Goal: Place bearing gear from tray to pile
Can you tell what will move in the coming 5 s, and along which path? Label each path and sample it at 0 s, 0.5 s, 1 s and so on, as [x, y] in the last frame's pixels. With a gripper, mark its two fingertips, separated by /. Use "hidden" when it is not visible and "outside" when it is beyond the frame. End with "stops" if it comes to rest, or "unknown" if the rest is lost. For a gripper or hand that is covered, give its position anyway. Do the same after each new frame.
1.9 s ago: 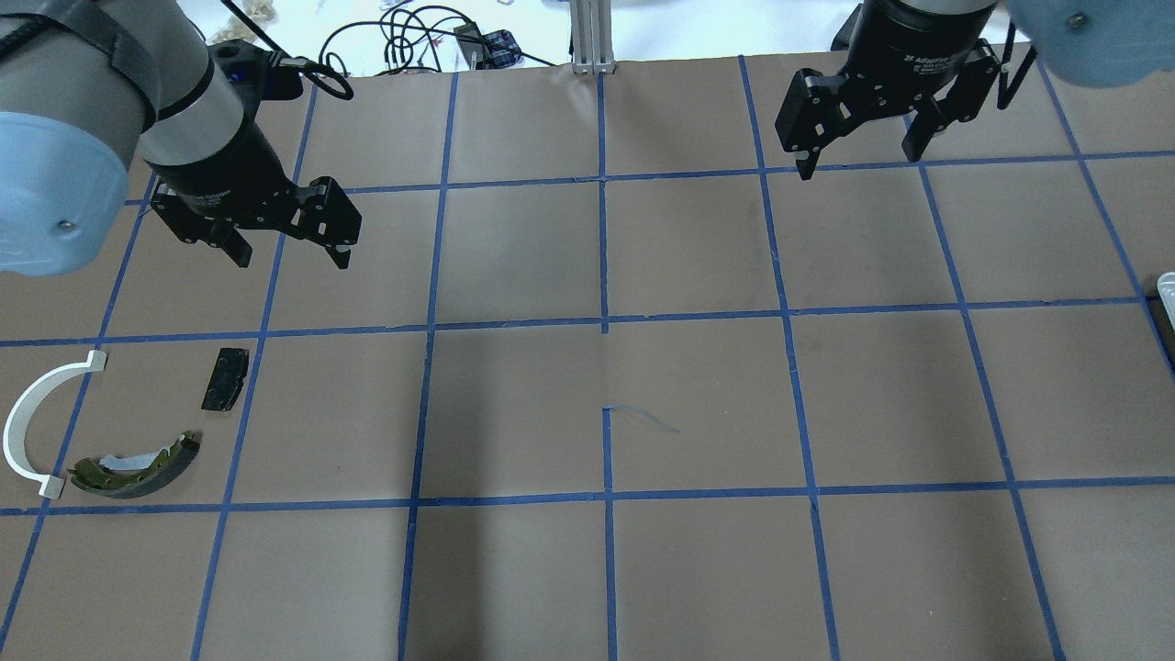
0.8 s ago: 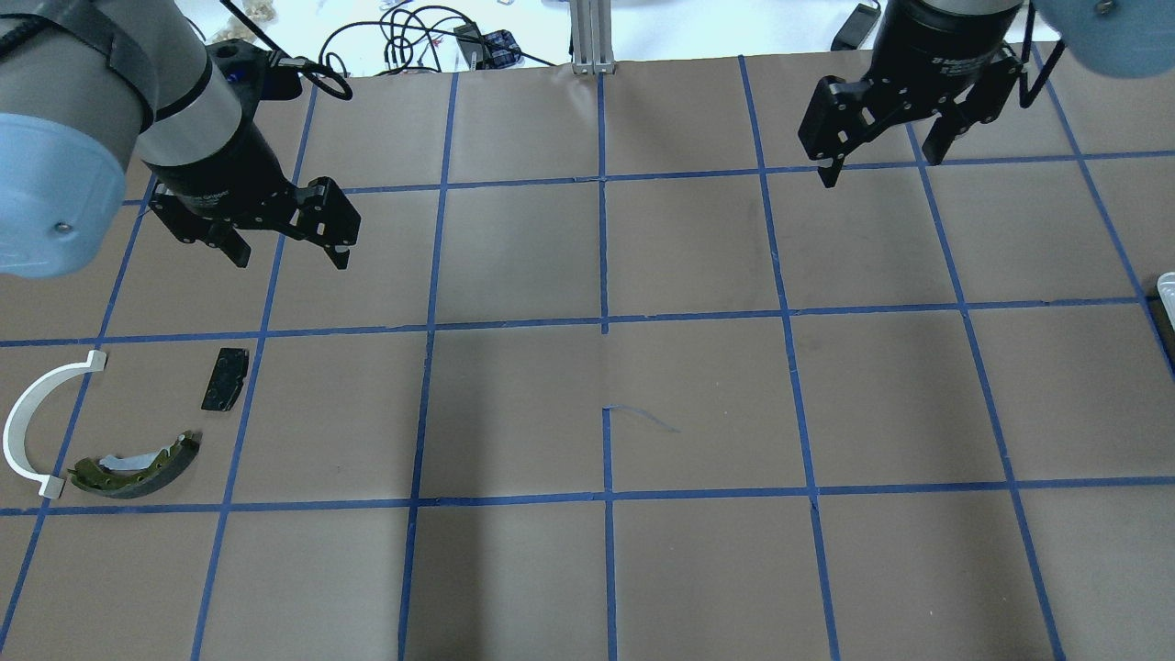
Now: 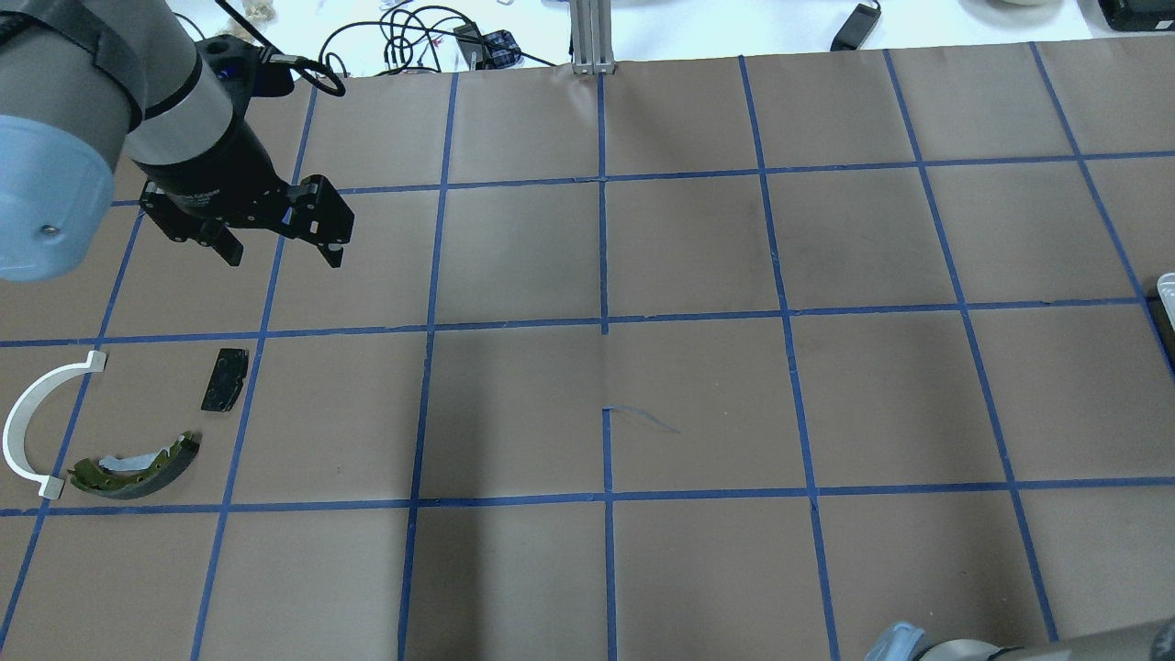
small black bearing gear: hidden hidden hidden hidden hidden hidden hidden [763, 305] [599, 363] [547, 414] [543, 422]
robot's left gripper: [244, 259]/[335, 259] [242, 260]/[334, 260] [238, 275]/[328, 275] [226, 283]/[315, 280] [228, 302]/[317, 298] [223, 317]/[310, 312] [228, 311]/[315, 301] [236, 302]/[326, 298] [237, 300]/[328, 301] [244, 301]/[334, 300] [257, 311]/[344, 309]
robot's right gripper: outside outside outside outside outside outside [1057, 277]/[1077, 272] [758, 298]/[778, 298] [577, 369]/[594, 371] [551, 381]/[586, 383] [724, 292]/[799, 282]

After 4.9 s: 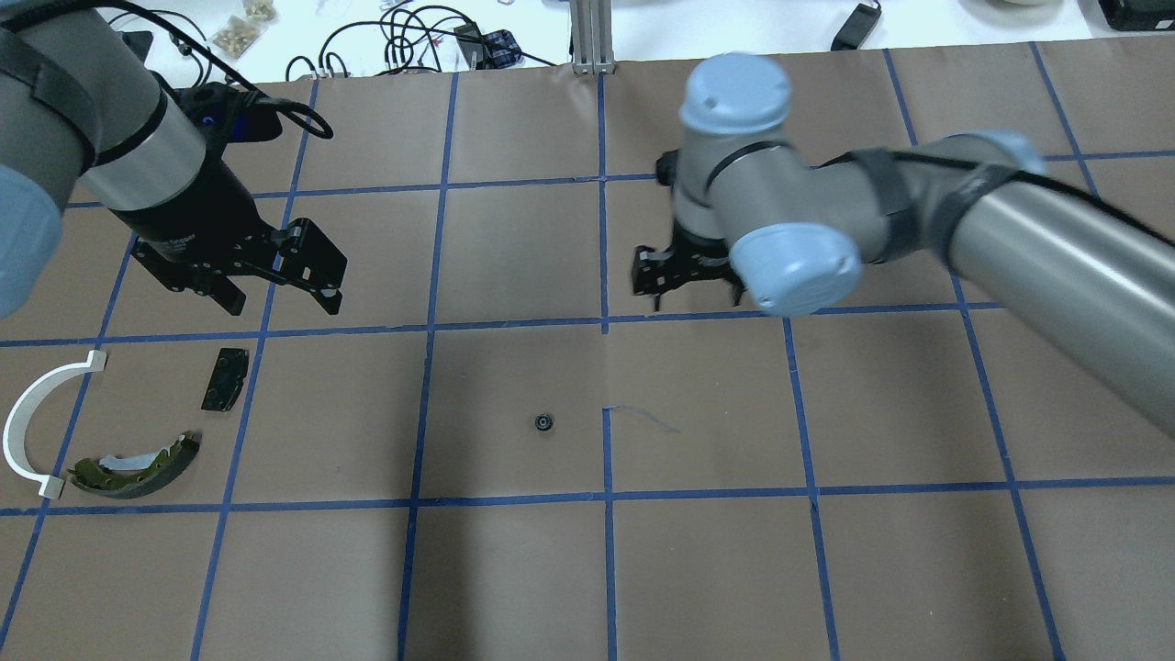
small black bearing gear: [543, 422] [543, 422] [543, 422] [543, 422] [543, 422] [543, 422] [543, 422] [536, 415] [511, 389] [366, 368] [188, 351]
robot's left gripper: [251, 309]/[339, 308] [341, 328]/[419, 327] [436, 356]/[508, 355] [482, 379]/[549, 377] [508, 400]/[569, 398] [514, 413]/[564, 412] [517, 420]/[557, 420] [528, 420]/[545, 419] [477, 360]/[494, 361] [292, 302]/[310, 304] [162, 338]/[179, 341]
robot's right gripper: [689, 300]/[762, 293] [965, 271]/[1040, 245] outside outside outside outside outside outside outside outside [1000, 242]/[1021, 240]

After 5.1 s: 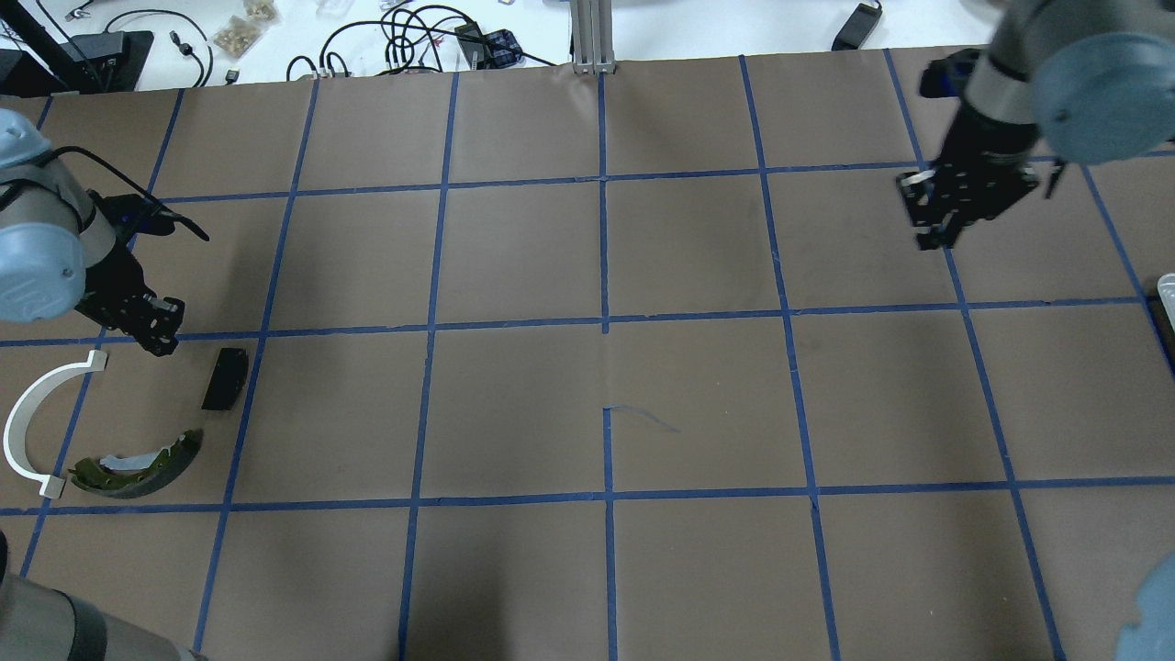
small black bearing gear: [162, 349] [163, 362] [164, 376] [165, 389] [165, 389] [165, 389] hidden hidden hidden hidden hidden
small black bearing gear: [936, 242] [797, 294] [658, 346] [518, 398] stops
robot's left gripper: [157, 345]/[173, 347] [153, 371]/[169, 373] [151, 385]/[172, 388] [139, 352]/[197, 363] [212, 303]/[277, 307] [355, 294]/[422, 292] [463, 327]/[530, 323] [481, 361]/[546, 359] [482, 375]/[544, 373] [490, 389]/[537, 387] [493, 393]/[534, 392]
robot's right gripper: [945, 242]/[966, 240] [656, 310]/[674, 308] [537, 392]/[554, 390] [523, 391]/[548, 389] [586, 296]/[655, 285] [738, 198]/[825, 188] [790, 159]/[888, 148] [822, 159]/[924, 150] [850, 161]/[955, 154] stops

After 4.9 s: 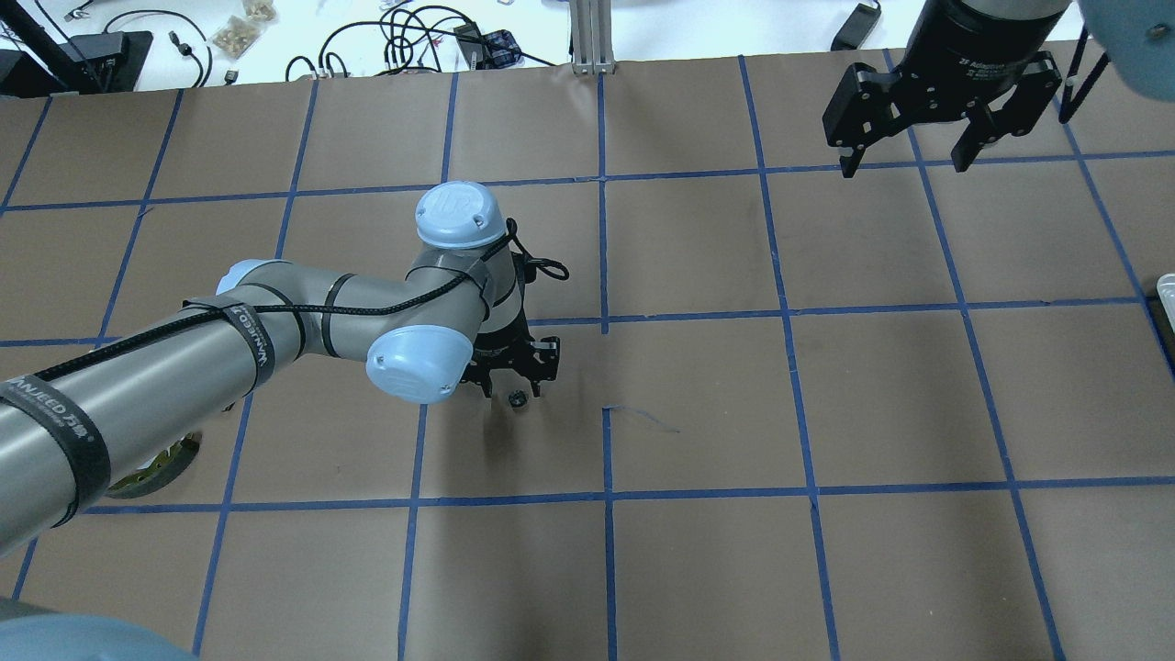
small black bearing gear: [518, 398] [507, 394] [468, 367] [287, 344] [127, 331] [106, 364] [123, 378] [130, 383] [138, 388] stops
robot's left gripper: [493, 393]/[535, 392] [504, 393]/[520, 393] [469, 357]/[485, 357] [300, 293]/[317, 294] [111, 324]/[126, 326] [102, 360]/[116, 362] [118, 371]/[131, 372] [126, 378]/[139, 380] [131, 383]/[144, 384] stops

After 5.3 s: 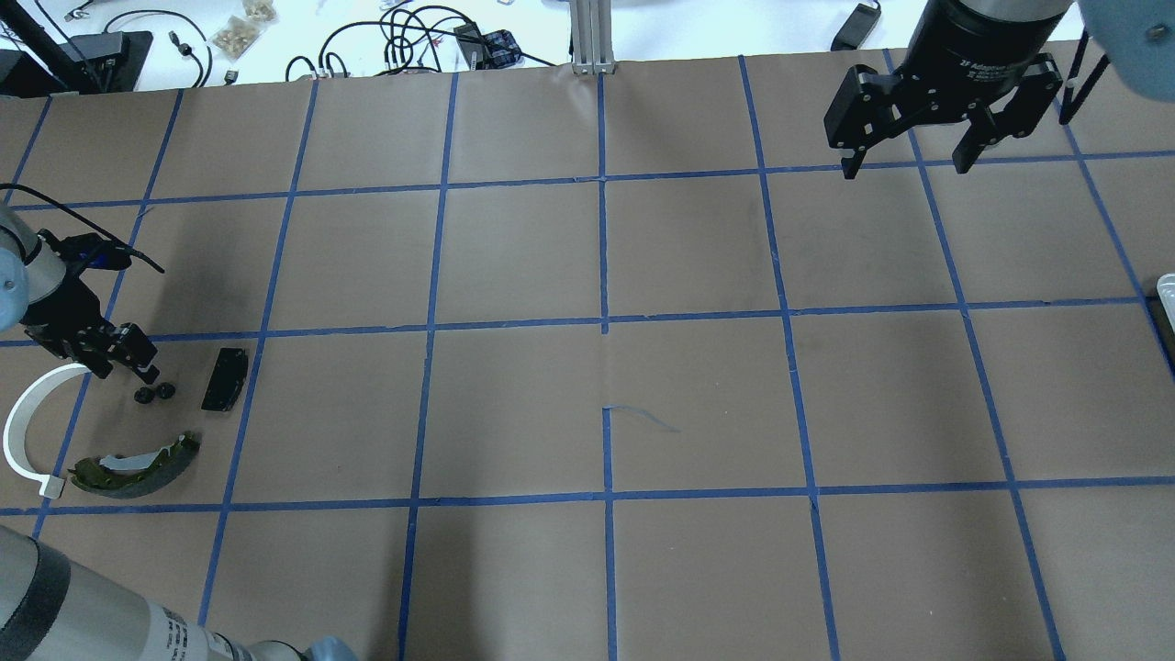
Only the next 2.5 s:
robot's left gripper: [112, 375]/[153, 379] [101, 327]/[152, 330] [170, 232]/[235, 227] [256, 198]/[335, 194] [270, 216]/[355, 215] [265, 239]/[352, 239]

